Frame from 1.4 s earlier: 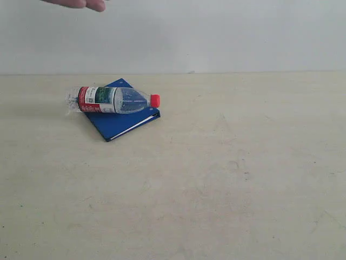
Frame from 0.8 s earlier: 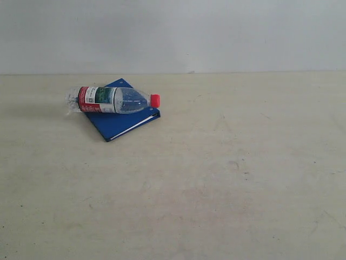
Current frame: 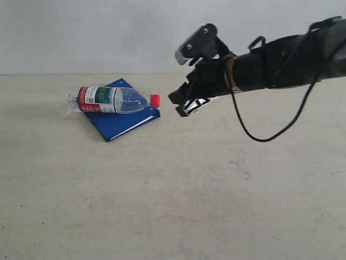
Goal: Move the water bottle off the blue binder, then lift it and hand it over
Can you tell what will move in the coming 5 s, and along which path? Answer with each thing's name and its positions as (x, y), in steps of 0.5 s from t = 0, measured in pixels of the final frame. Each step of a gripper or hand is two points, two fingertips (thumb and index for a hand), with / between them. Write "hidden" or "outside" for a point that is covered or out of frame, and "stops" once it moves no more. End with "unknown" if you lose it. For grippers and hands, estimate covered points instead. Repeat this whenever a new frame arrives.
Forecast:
clear water bottle with red cap: (112, 100) (112, 100) (112, 100) (124, 94) (154, 80) (189, 63) (264, 76) (271, 76) (270, 72) (257, 63) (247, 56)
human hand: outside outside outside (152, 9)/(169, 10) outside outside outside outside outside outside (135, 1)/(136, 15)
robot's right gripper: (169, 97)/(185, 79) (159, 118)/(164, 96) (153, 109)/(159, 86) (153, 110)/(156, 97) (189, 91)/(195, 79) (209, 65)/(219, 53) (248, 54)/(262, 42) (250, 42)/(264, 32) (269, 30)/(283, 27) (270, 34)/(283, 31) (264, 33)/(283, 28)

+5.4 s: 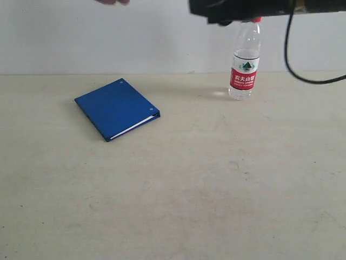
blue binder: (117, 109) (117, 109) (117, 109) (117, 109) (117, 109) (117, 109) (117, 109) (118, 109) (119, 108) (125, 106) (136, 104)
human hand: (112, 2)/(128, 2) outside outside outside outside outside outside outside outside (165, 7)/(175, 25) (135, 11)/(166, 12)
robot's left gripper: outside outside outside outside (41, 118)/(43, 118) (73, 129)/(101, 127) (77, 112)/(106, 109) (83, 114)/(111, 113) (101, 107)/(124, 110) (82, 111)/(106, 104) (115, 101)/(119, 100)
robot's right gripper: (182, 14)/(197, 4) (151, 147)/(163, 138) (156, 145)/(168, 136) (163, 139)/(180, 127) (135, 120)/(153, 111) (150, 101)/(169, 93) (137, 62)/(154, 66) (163, 89)/(178, 92) (165, 95)/(181, 95) (161, 96)/(176, 96) (158, 97)/(173, 97)

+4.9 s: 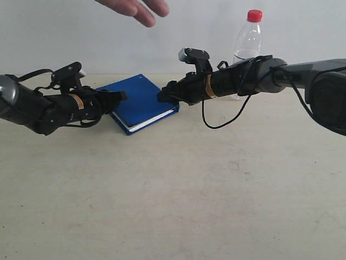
blue binder: (136, 103) (136, 105) (136, 106) (136, 107) (136, 107) (140, 108) (134, 112) (129, 114) (129, 114) (130, 117) (138, 126)
robot's left gripper: (109, 103)/(120, 100) (125, 114)/(126, 114) (150, 151)/(151, 153) (111, 91)/(121, 90) (105, 107)/(108, 107) (121, 107)/(123, 107) (117, 111)/(119, 112) (109, 103)/(111, 104) (117, 81)/(119, 81) (119, 87)/(121, 87) (118, 102)/(120, 103)
robot's right gripper: (158, 97)/(173, 97) (153, 99)/(166, 96) (136, 91)/(147, 92) (162, 81)/(172, 82) (176, 81)/(177, 81) (171, 103)/(171, 103) (143, 125)/(143, 125) (167, 100)/(167, 100) (165, 101)/(165, 101) (153, 108)/(153, 108) (152, 100)/(152, 100)

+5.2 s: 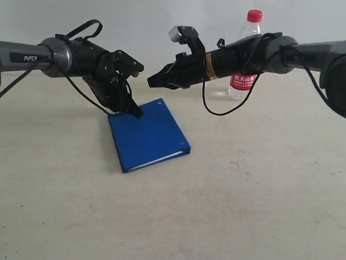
blue binder: (148, 135) (160, 145) (166, 152) (169, 157) (171, 162) (171, 162) (171, 162) (171, 162) (171, 162) (197, 157) (205, 155)
robot's left gripper: (123, 112)/(124, 113) (145, 109)/(146, 109) (171, 119)/(172, 120) (148, 47)/(149, 48) (104, 98)/(106, 98) (93, 151)/(121, 154) (106, 157)/(132, 162) (138, 155)/(162, 153) (129, 168)/(148, 154) (163, 161)/(178, 149) (177, 147)/(189, 136)
robot's right gripper: (149, 81)/(149, 81) (170, 89)/(170, 89) (179, 89)/(179, 89) (191, 54)/(191, 54) (219, 110)/(219, 110) (205, 129)/(222, 129) (198, 133)/(214, 135) (192, 136)/(207, 139) (190, 136)/(205, 139) (183, 138)/(196, 142) (183, 134)/(195, 137)

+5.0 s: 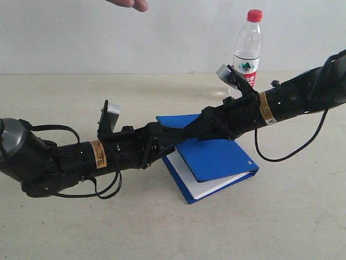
blue binder: (205, 155) (205, 156) (201, 157) (193, 160) (193, 155) (194, 148) (193, 148) (189, 144) (190, 137) (197, 113) (199, 91)
human hand: (132, 3)/(146, 8) (130, 2)/(145, 6) (129, 1)/(143, 5) (128, 2)/(142, 6) (127, 2)/(141, 7) (128, 3)/(142, 8) (129, 5)/(143, 12) (128, 8)/(141, 15) (127, 10)/(140, 14) (122, 9)/(138, 8) (128, 14)/(140, 6)
robot's left gripper: (177, 147)/(189, 136) (172, 148)/(186, 139) (171, 152)/(185, 143) (174, 151)/(189, 143) (185, 149)/(188, 148) (184, 150)/(186, 150) (187, 162)/(188, 163) (175, 151)/(193, 153) (118, 119)/(128, 117) (100, 95)/(102, 95) (2, 51)/(5, 52)
robot's right gripper: (183, 134)/(195, 137) (185, 115)/(199, 117) (233, 126)/(234, 126) (220, 142)/(221, 143) (216, 142)/(218, 143) (204, 143)/(220, 143) (197, 145)/(205, 142) (199, 139)/(204, 137) (200, 139)/(204, 137) (199, 133)/(202, 129) (234, 65)/(240, 57)

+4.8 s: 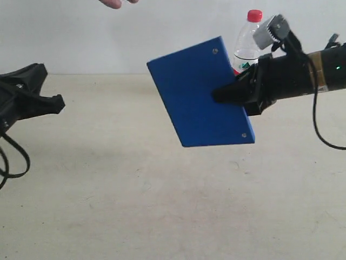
blue binder: (201, 94) (196, 86) (191, 77) (174, 68) (170, 60) (144, 47) (123, 34) (114, 32) (107, 39) (87, 50) (86, 50)
human hand: (118, 5)/(136, 1) (143, 27)/(148, 15) (167, 49)/(159, 29) (167, 59)/(153, 34) (161, 53)/(147, 28) (136, 34)/(124, 14) (110, 12)/(100, 1) (102, 12)/(92, 1) (101, 21)/(89, 2) (79, 33)/(68, 11) (78, 30)/(65, 9)
robot's left gripper: (41, 68)/(43, 68) outside outside outside outside outside outside outside outside outside outside
robot's right gripper: (213, 92)/(217, 87) (257, 137)/(264, 129) (244, 101)/(251, 93) (196, 77)/(203, 69) (196, 81)/(203, 72) (209, 73)/(223, 59) outside outside (343, 184)/(343, 184) outside outside

